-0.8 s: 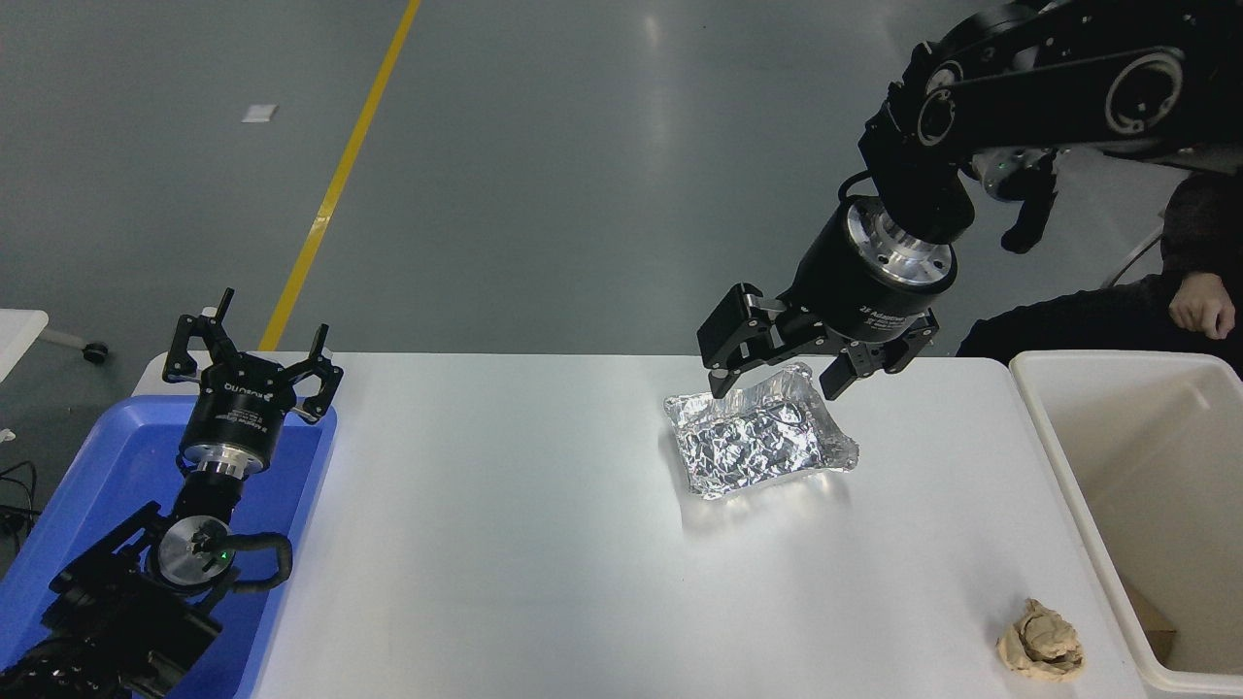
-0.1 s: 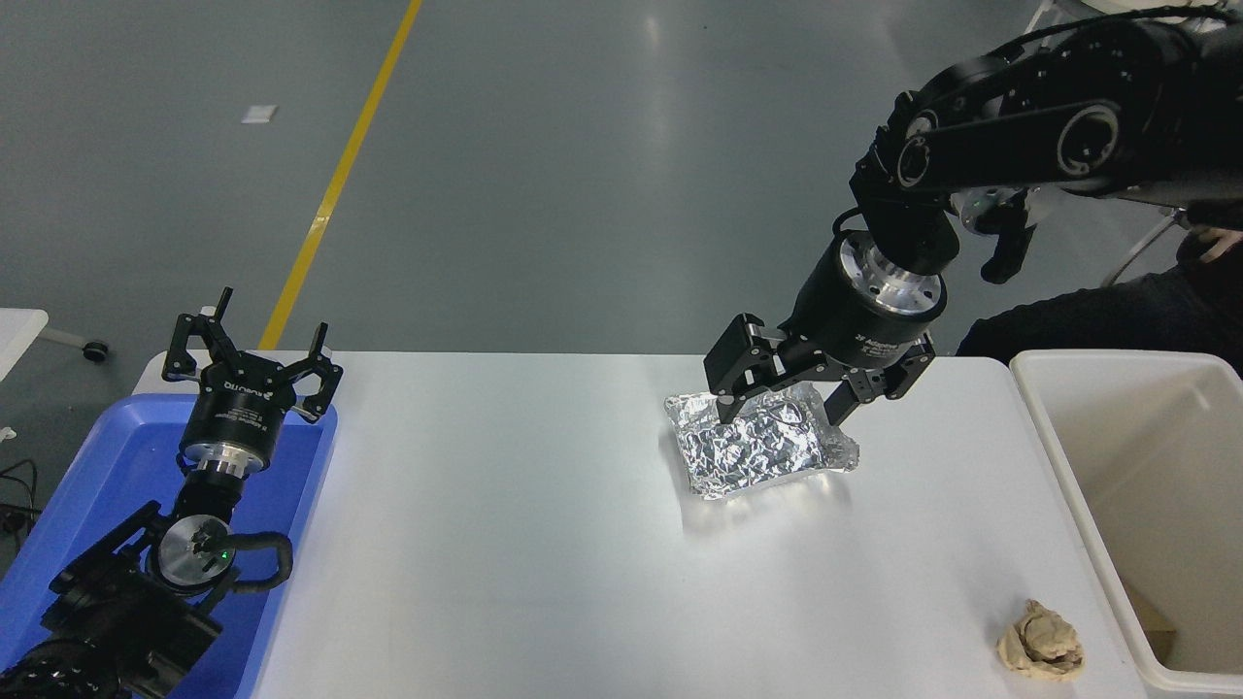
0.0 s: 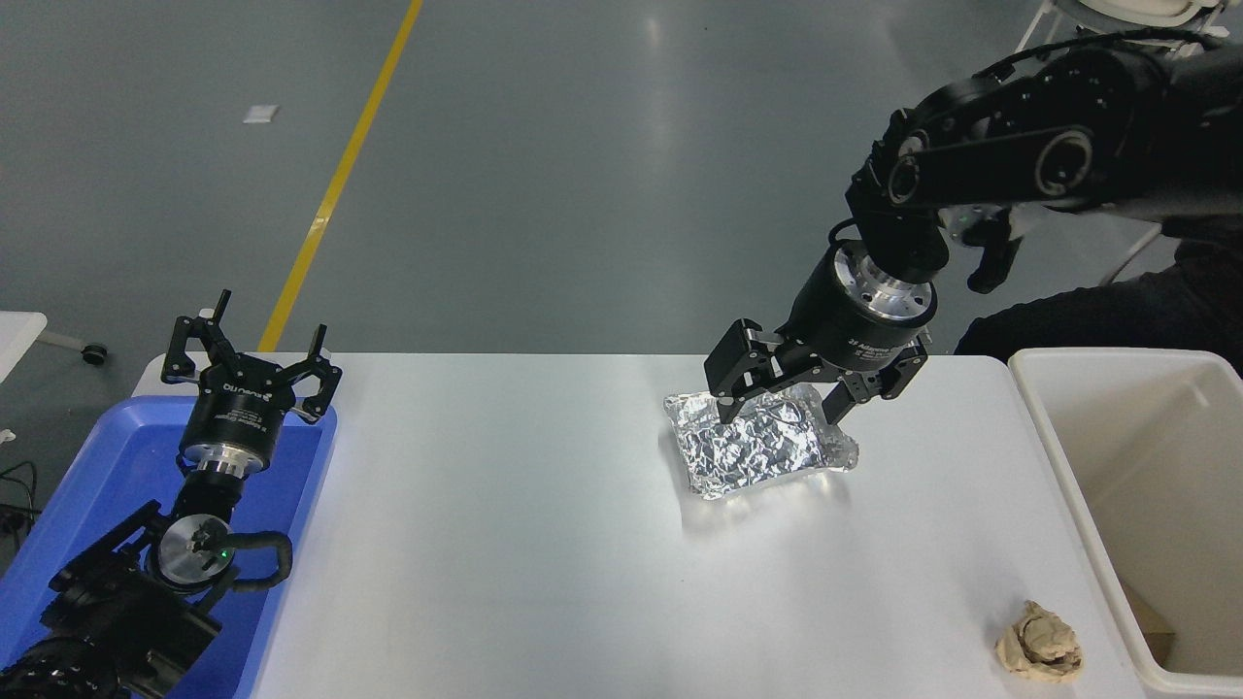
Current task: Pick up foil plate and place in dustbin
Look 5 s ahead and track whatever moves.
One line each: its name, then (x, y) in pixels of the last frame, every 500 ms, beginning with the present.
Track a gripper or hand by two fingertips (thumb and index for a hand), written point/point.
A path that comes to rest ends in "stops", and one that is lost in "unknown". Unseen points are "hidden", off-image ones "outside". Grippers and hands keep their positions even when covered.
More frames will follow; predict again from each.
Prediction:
crumpled foil tray: (757, 435) (757, 435) (757, 435) (756, 434) (751, 424) (774, 383) (816, 312) (872, 266) (1031, 269) (1174, 350) (1193, 436)
human hand: outside outside (1145, 320)/(1151, 338) (1217, 319)/(1206, 337) (1227, 324)/(1216, 343) (1221, 321)/(1211, 339) (1223, 322)/(1212, 340) (1226, 327)/(1215, 345) outside (1227, 324)/(1216, 342) (1227, 327)/(1216, 343)
robot's right gripper: (738, 418)/(836, 418) (761, 395)/(837, 390) (803, 405)/(872, 409) (813, 424)/(845, 427) (832, 426)/(832, 426) (841, 383)/(841, 383) (920, 302)/(920, 302) (969, 234)/(969, 234) (1180, 250)/(1180, 250) outside outside

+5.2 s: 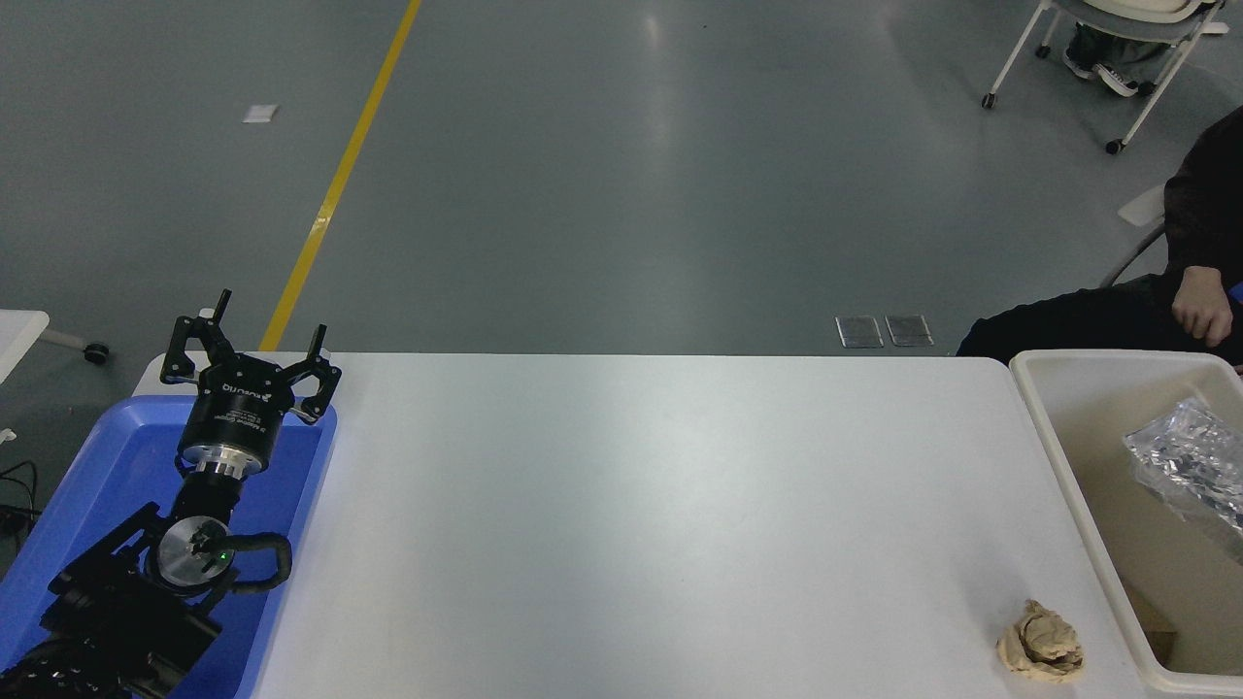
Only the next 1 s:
crumpled foil tray: (1194, 466) (1150, 589) hidden
robot's right gripper: outside outside (1208, 350)/outside

